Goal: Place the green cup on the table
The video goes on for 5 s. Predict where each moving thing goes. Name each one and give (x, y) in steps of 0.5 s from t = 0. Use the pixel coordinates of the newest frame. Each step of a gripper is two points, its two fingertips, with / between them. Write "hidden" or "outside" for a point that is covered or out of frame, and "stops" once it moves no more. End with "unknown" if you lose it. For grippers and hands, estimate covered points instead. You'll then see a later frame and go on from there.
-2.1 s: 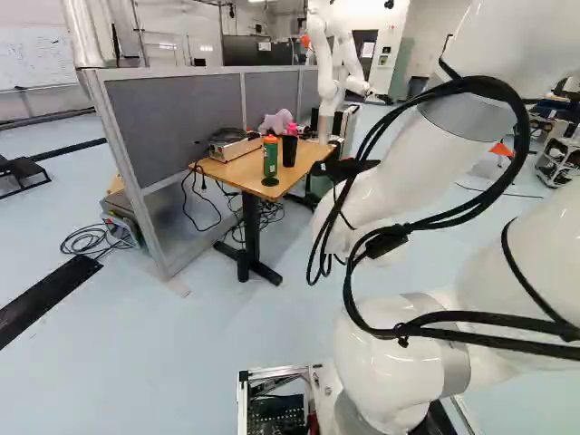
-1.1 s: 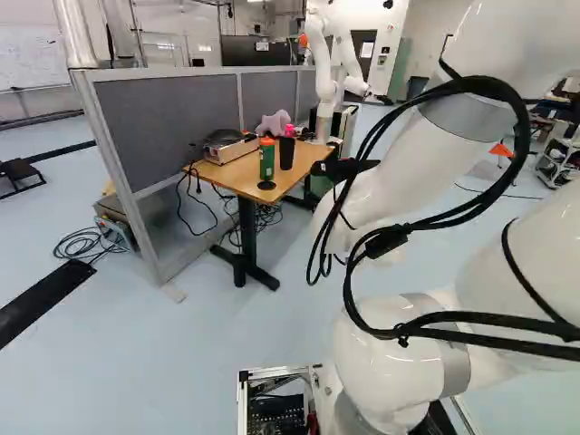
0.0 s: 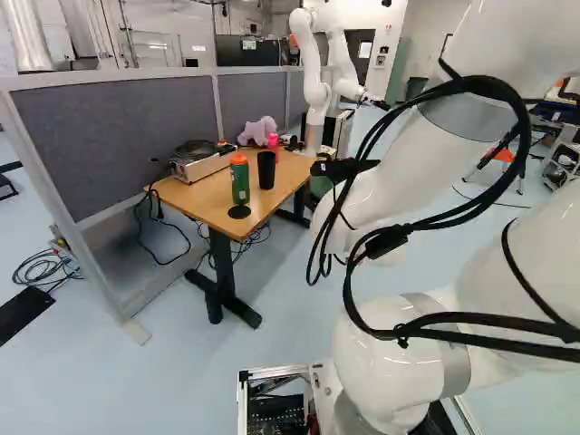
green cup: (324, 180) (324, 180) (324, 180) (321, 177) (316, 172) (309, 167) (301, 162) (294, 159) (290, 160) (288, 163) (286, 167)
black robot gripper: (312, 188)/(336, 188) (311, 189)/(336, 188) (309, 192)/(336, 190) (307, 191)/(333, 189) (302, 187)/(328, 185) (297, 182)/(321, 181) (290, 178)/(312, 177) (284, 173)/(305, 172) (281, 171)/(300, 170) (278, 171)/(299, 171) (273, 173)/(299, 173)

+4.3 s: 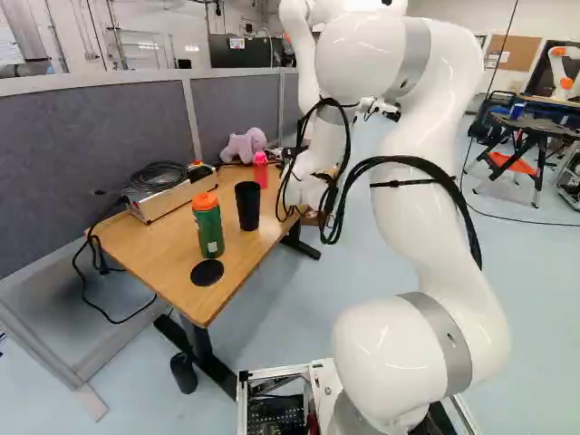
black robot gripper: (279, 169)/(298, 169) (275, 172)/(299, 172) (271, 175)/(300, 175) (270, 173)/(300, 173) (268, 171)/(300, 171) (269, 173)/(301, 173) (269, 178)/(303, 178) (270, 183)/(306, 183) (272, 186)/(309, 186) (275, 186)/(313, 186) (282, 188)/(322, 188)

